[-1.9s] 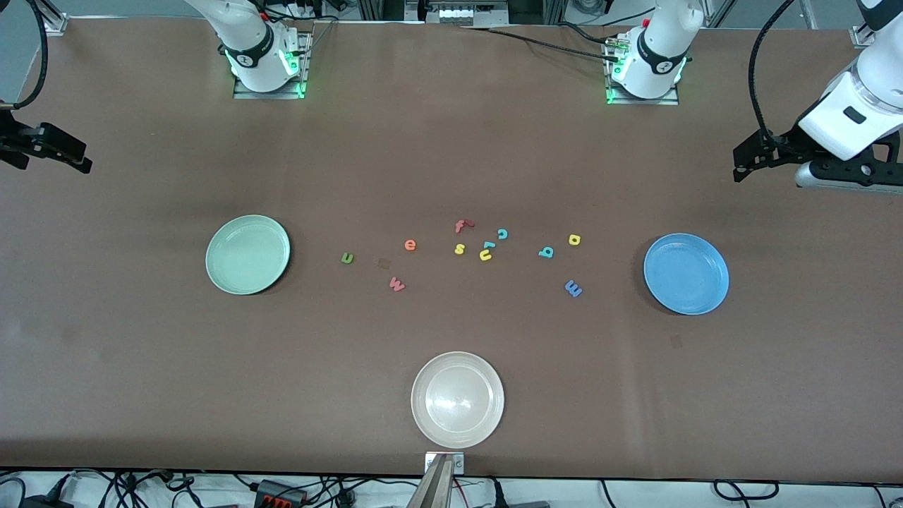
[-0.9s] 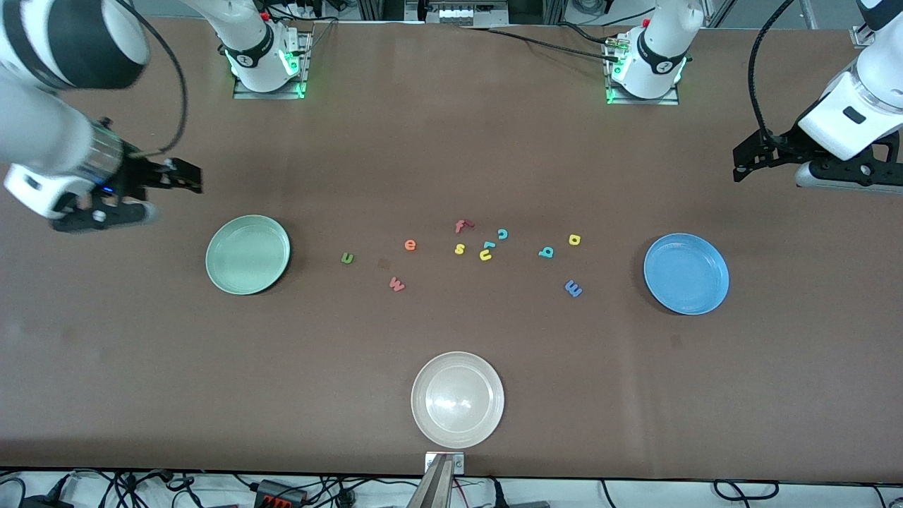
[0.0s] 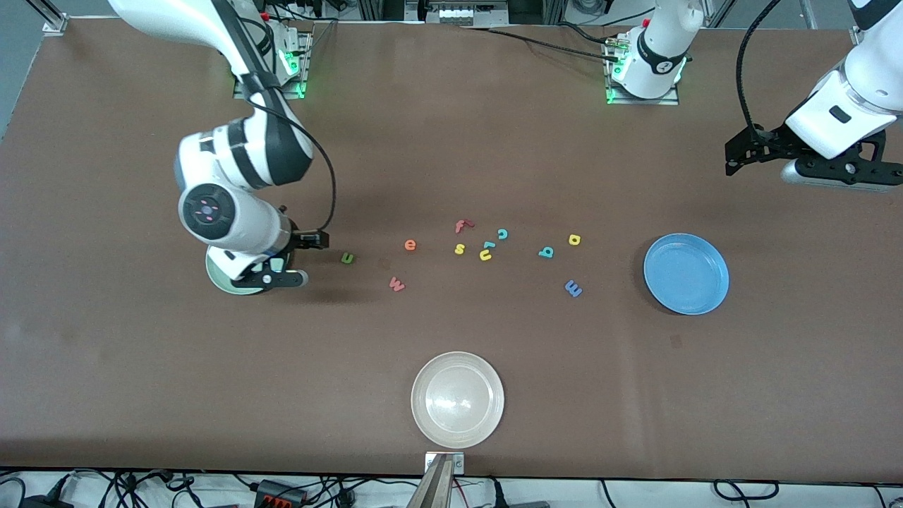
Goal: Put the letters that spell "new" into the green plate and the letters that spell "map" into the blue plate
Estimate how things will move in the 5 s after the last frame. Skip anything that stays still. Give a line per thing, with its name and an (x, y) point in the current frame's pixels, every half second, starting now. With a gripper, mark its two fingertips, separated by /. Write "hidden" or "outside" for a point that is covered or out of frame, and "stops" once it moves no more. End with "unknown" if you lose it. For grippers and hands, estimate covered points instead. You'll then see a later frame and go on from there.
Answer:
robot's left gripper: (729, 172)/(786, 177) (712, 170)/(767, 177) (624, 206)/(669, 215) (591, 275)/(626, 263) (583, 298)/(615, 280) (571, 309)/(597, 290) (557, 300)/(576, 285) (562, 298)/(575, 287) (572, 290)/(580, 284) (635, 284)/(645, 281) (658, 278)/(668, 276)
robot's right gripper: (280, 243)/(318, 243) (318, 251)/(345, 256) (337, 253)/(360, 260) (339, 252)/(360, 258) (341, 252)/(360, 259) (340, 251)/(359, 257) (341, 252)/(358, 257) (342, 253)/(357, 258) (345, 255)/(355, 258) (302, 256)/(313, 259) (260, 246)/(270, 249)

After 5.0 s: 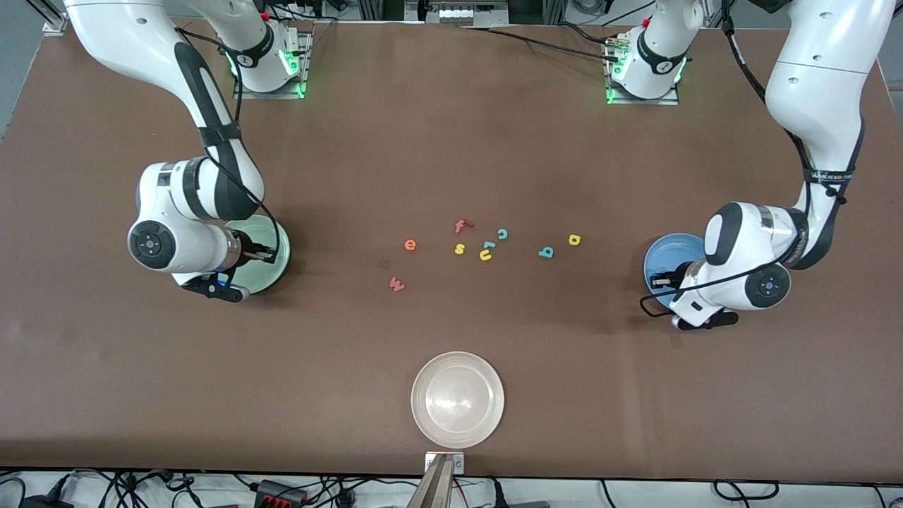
robot's left gripper: (656, 278)/(667, 276) (640, 276)/(667, 274) (571, 253)/(610, 249) (535, 266)/(563, 244) (532, 265)/(554, 246) (540, 261)/(548, 254) (542, 261)/(550, 254) (572, 259)/(582, 253) (657, 275)/(669, 271) (668, 277)/(692, 272) (606, 254)/(645, 251)
robot's right gripper: (262, 246)/(271, 249) (271, 243)/(280, 246) (266, 255)/(297, 263) (325, 268)/(355, 268) (357, 285)/(383, 270) (368, 289)/(389, 273) (383, 294)/(403, 278) (388, 292)/(404, 278) (389, 291)/(403, 279) (392, 290)/(400, 283) (302, 285)/(312, 280)

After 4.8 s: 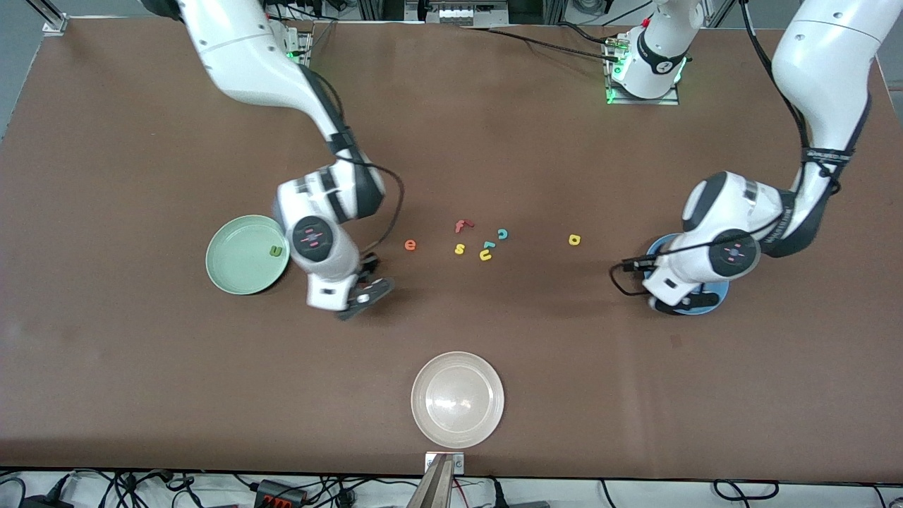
yellow letter a: (574, 240) hidden hidden hidden hidden hidden hidden hidden hidden hidden (683, 265)
robot's left gripper: (633, 266)/(671, 261) (568, 237)/(606, 241) (557, 234)/(591, 245) (560, 238)/(581, 245) (568, 242)/(578, 245) (618, 253)/(629, 257) (687, 260)/(698, 266) (676, 259)/(707, 274) (693, 249)/(737, 268) (699, 234)/(747, 251) (720, 226)/(771, 234)
robot's right gripper: (356, 285)/(365, 279) (250, 264)/(261, 261) (234, 246)/(245, 245) (229, 260)/(266, 255) (340, 244)/(367, 242) (376, 240)/(401, 242) (391, 241)/(414, 246) (397, 242)/(420, 246) (399, 243)/(418, 247) stops

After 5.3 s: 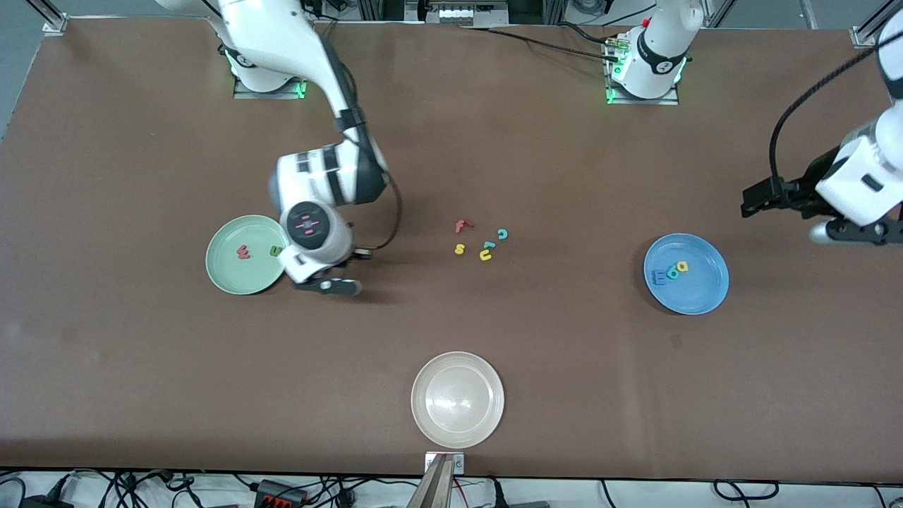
robot's left gripper: (744, 212)/(799, 213) (730, 189)/(785, 190) (724, 188)/(779, 190) stops
robot's right gripper: (338, 252)/(350, 254) (259, 244)/(271, 244) (244, 240)/(255, 240) (249, 239)/(263, 239) (228, 242)/(265, 242) (208, 254)/(248, 256) (192, 257)/(236, 262) (80, 237)/(133, 244) outside/(52, 216) outside/(54, 198) (17, 169)/(72, 175)

